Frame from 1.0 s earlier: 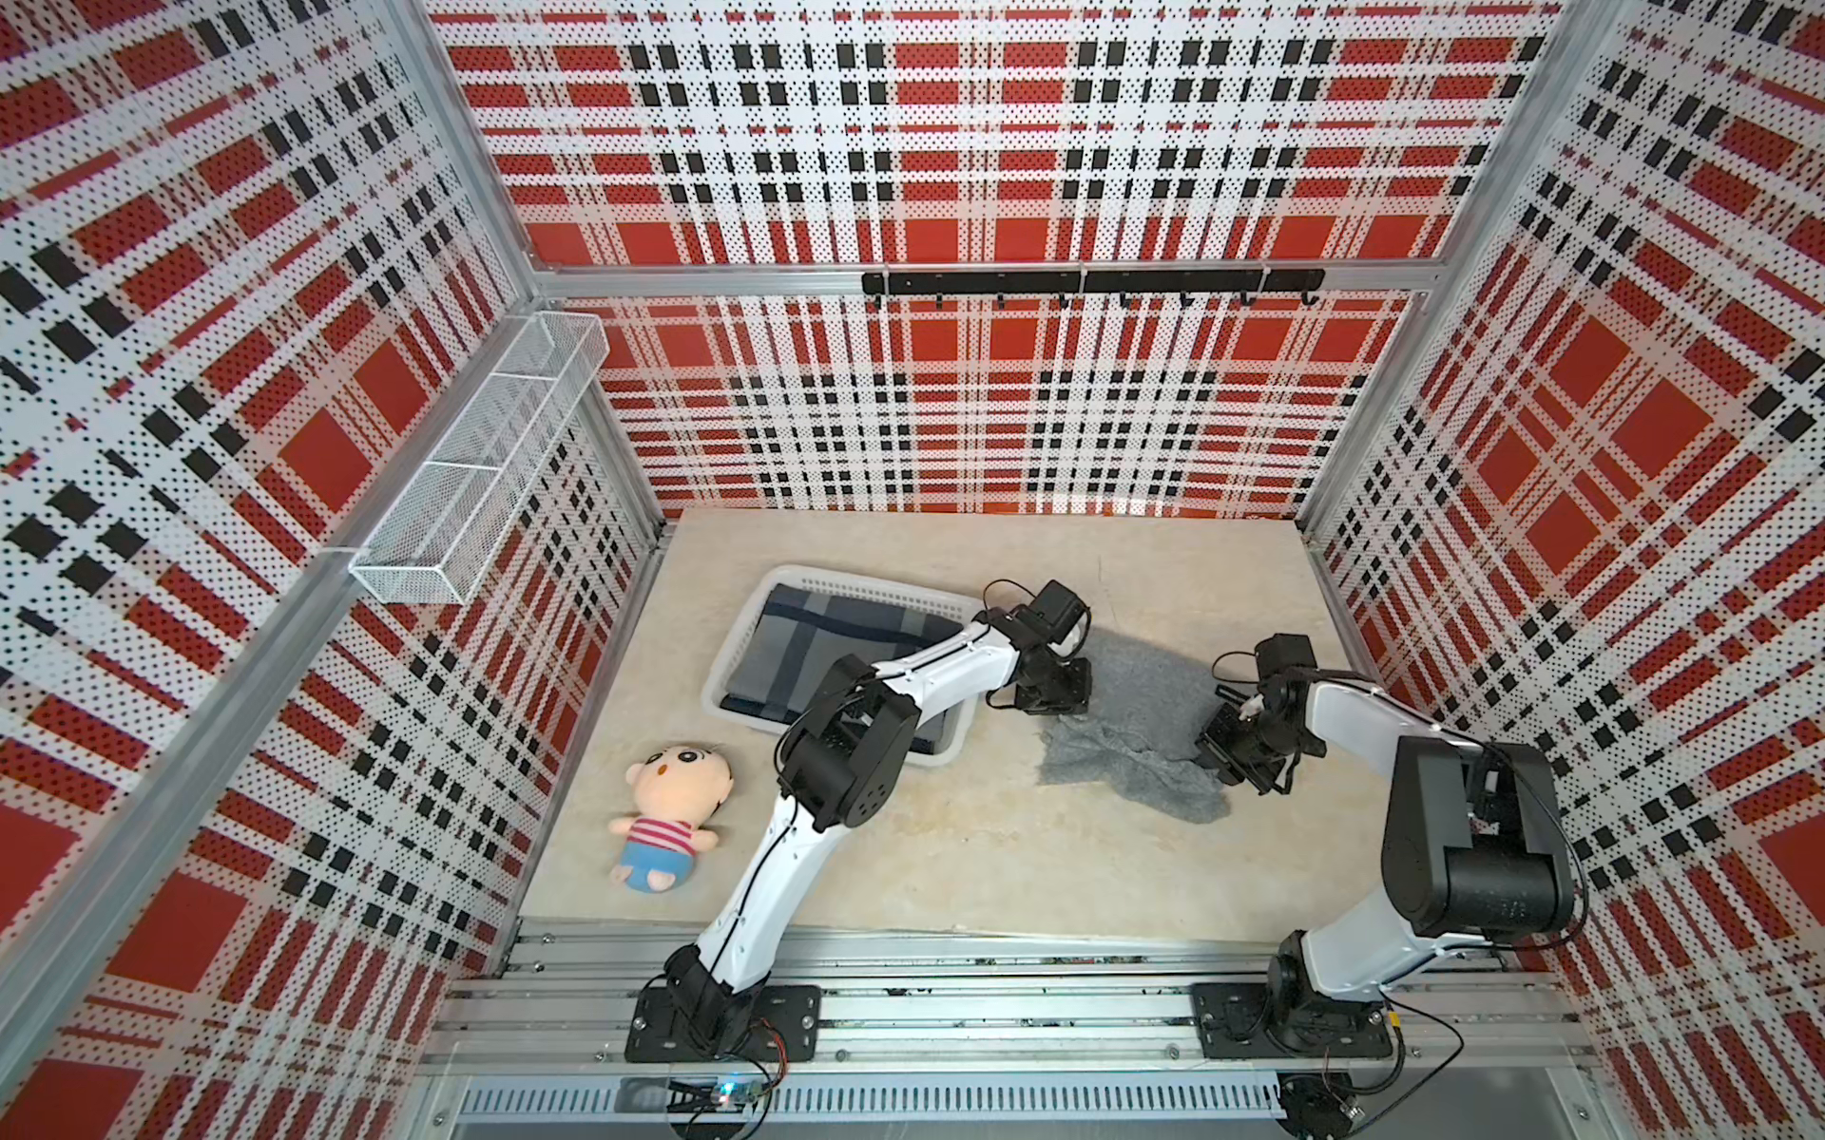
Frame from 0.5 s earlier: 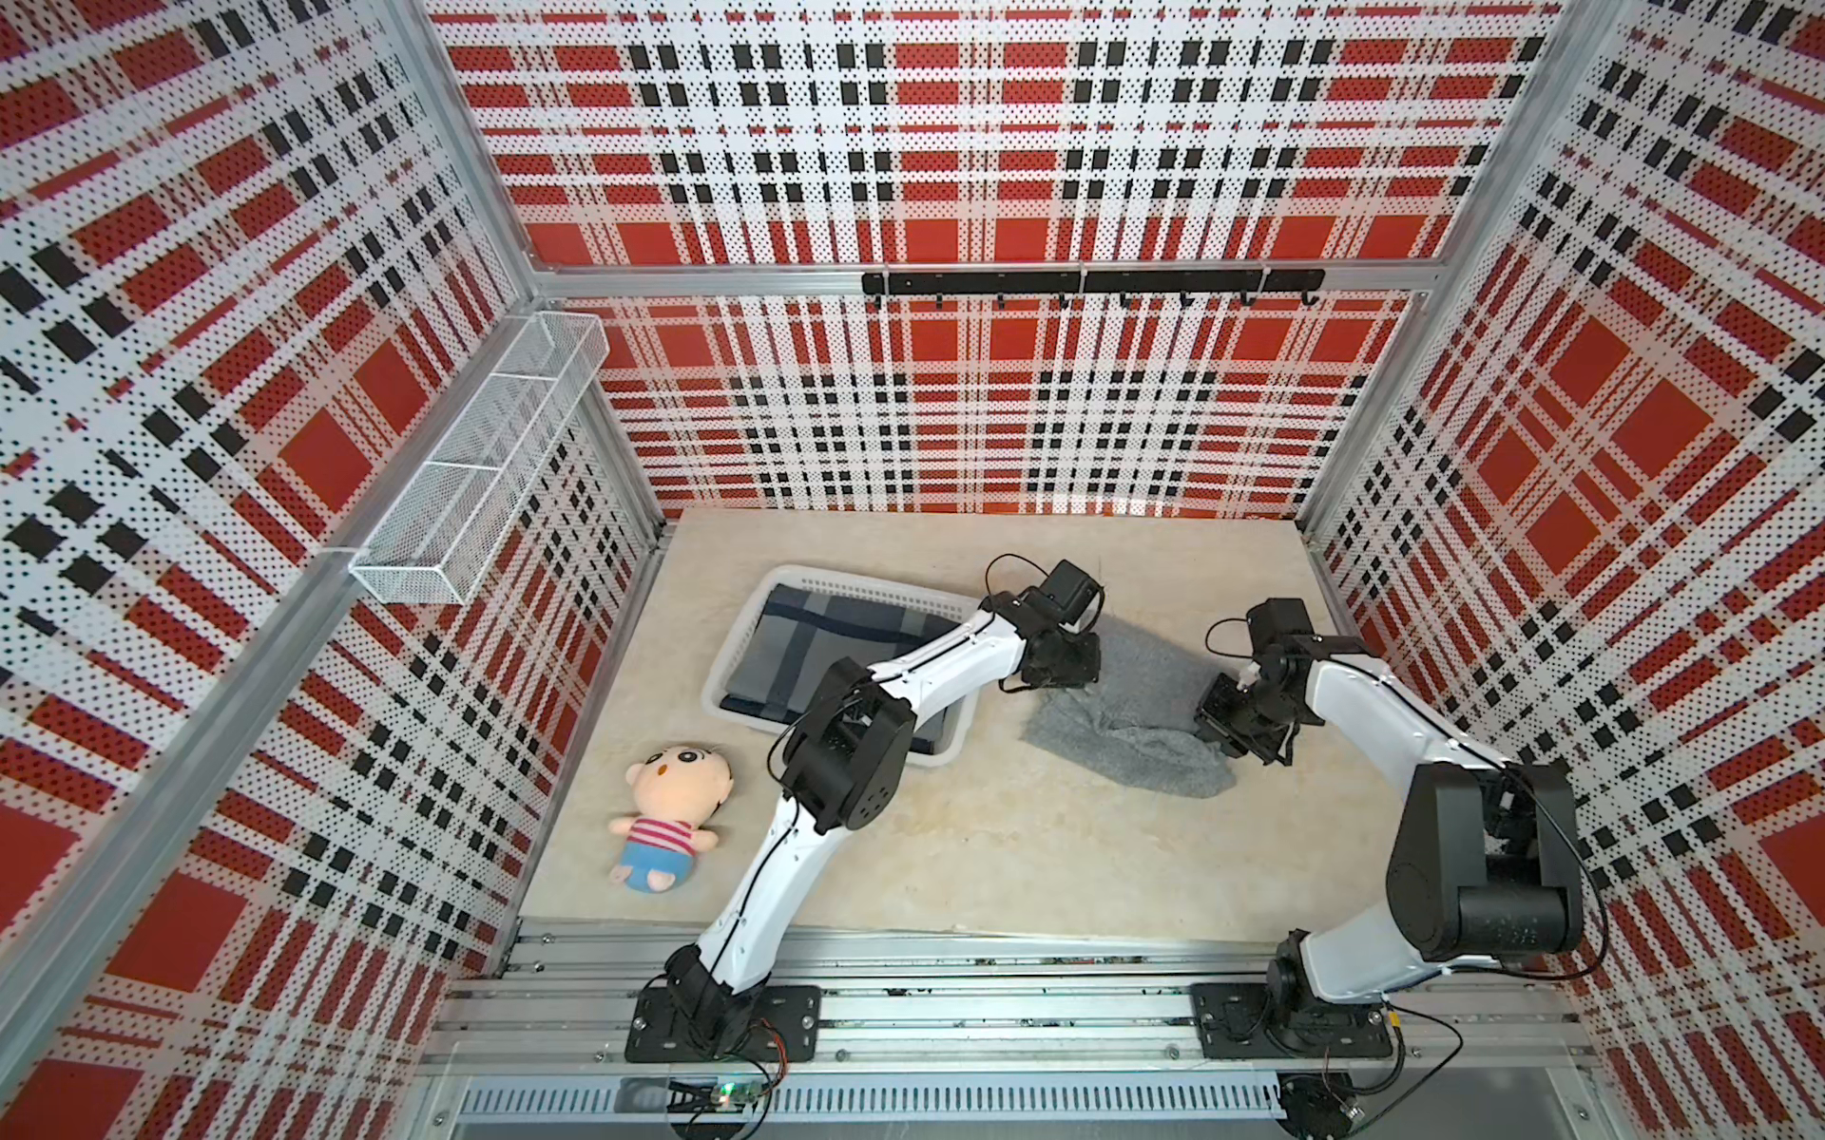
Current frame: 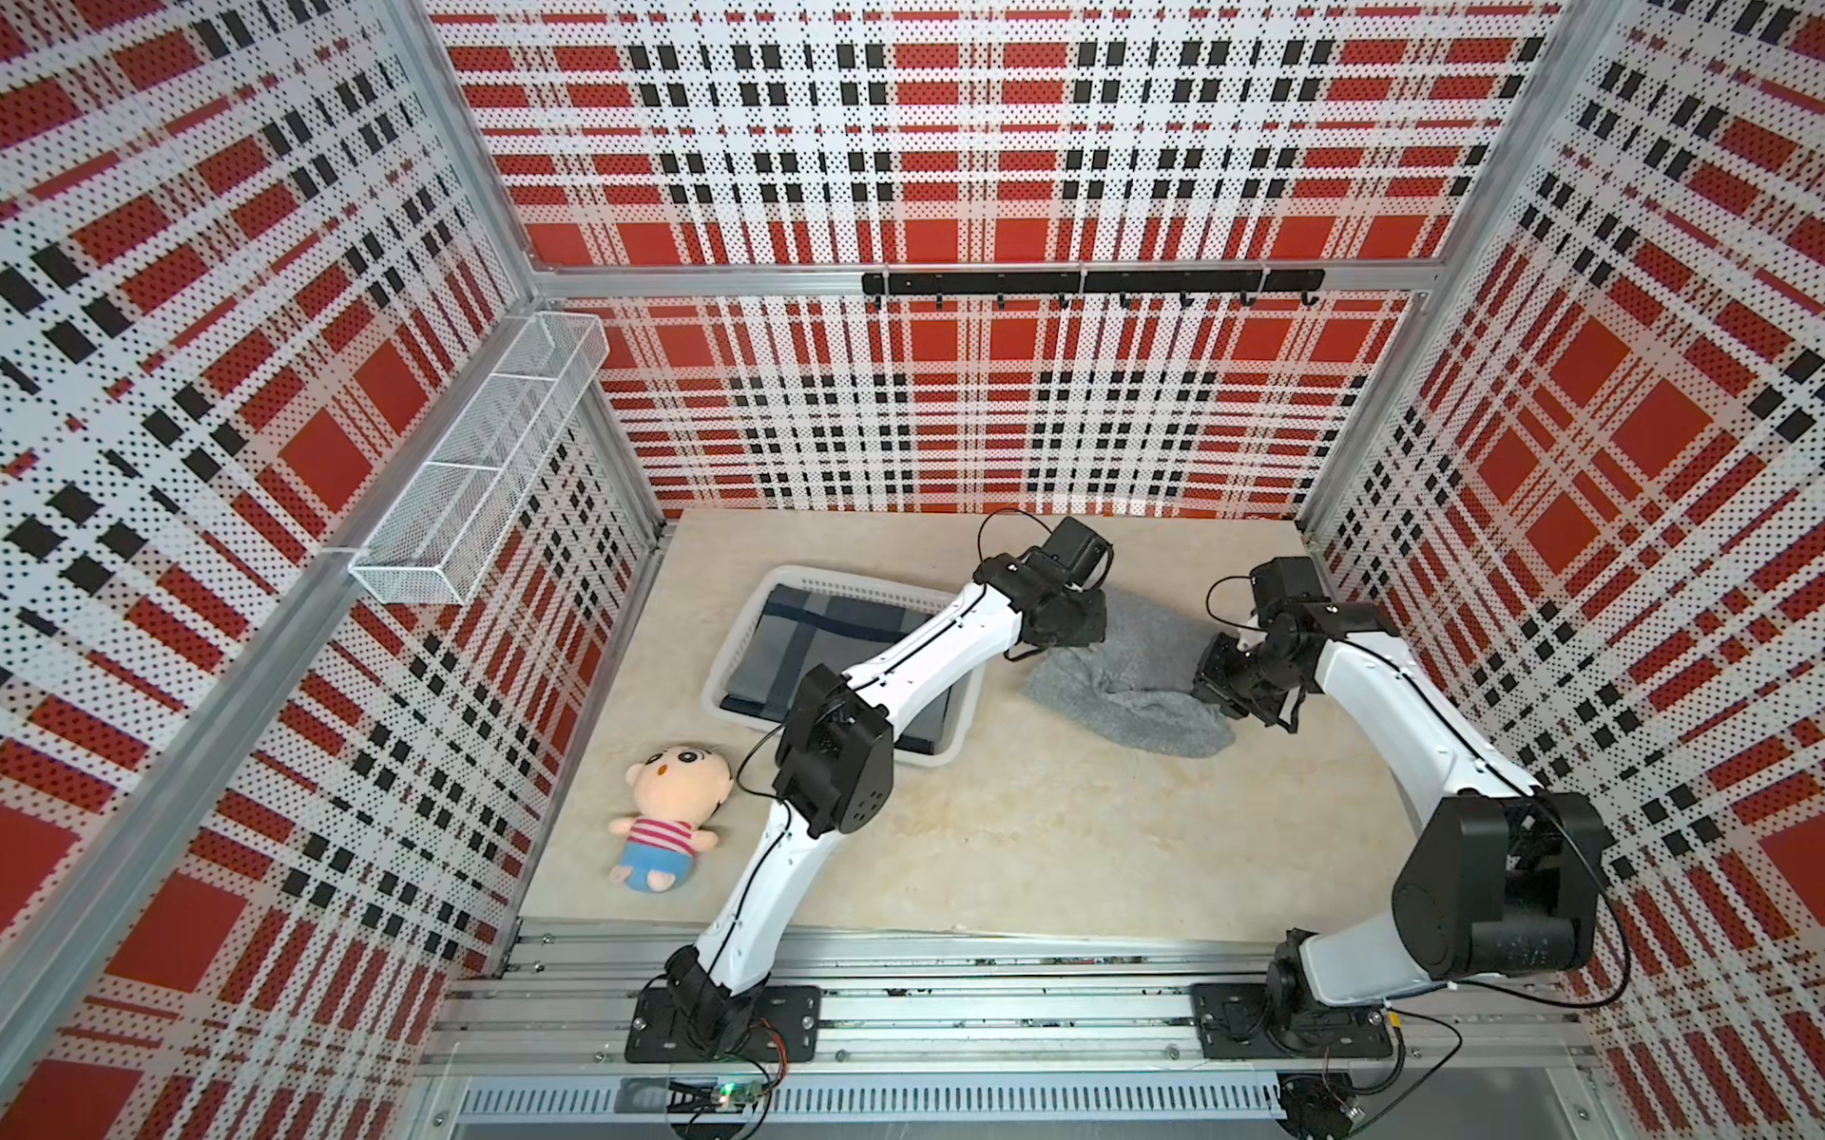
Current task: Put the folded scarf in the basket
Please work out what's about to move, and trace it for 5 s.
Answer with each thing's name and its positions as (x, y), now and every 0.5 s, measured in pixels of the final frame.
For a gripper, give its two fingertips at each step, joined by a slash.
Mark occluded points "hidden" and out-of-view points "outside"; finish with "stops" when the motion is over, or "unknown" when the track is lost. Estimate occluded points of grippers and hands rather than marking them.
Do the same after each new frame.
grey folded scarf: (1132, 673) (1028, 618) (904, 630) (855, 653) (850, 664) (853, 661) (893, 661) (1004, 661) stops
white plastic basket: (850, 664) (850, 664) (850, 664) (850, 664) (850, 664) (853, 667) (898, 667) (1012, 664) stops
robot's left gripper: (1083, 629)/(1089, 629) (993, 563)/(999, 562) (842, 590)/(847, 588) (780, 618)/(785, 616) (755, 641)/(786, 633) (729, 650)/(764, 639) (758, 617)/(797, 598) (760, 601)/(796, 577) (725, 594)/(790, 553) (667, 668)/(740, 642) (688, 684)/(759, 664)
robot's right gripper: (1194, 697)/(1199, 700) (1094, 622)/(1099, 625) (948, 629)/(953, 631) (898, 676)/(902, 678) (900, 689)/(922, 700) (921, 677)/(956, 695) (984, 679)/(1003, 689) (1077, 666)/(1113, 676) (1146, 540)/(1214, 560) (1230, 656)/(1303, 674) (1217, 666)/(1288, 676)

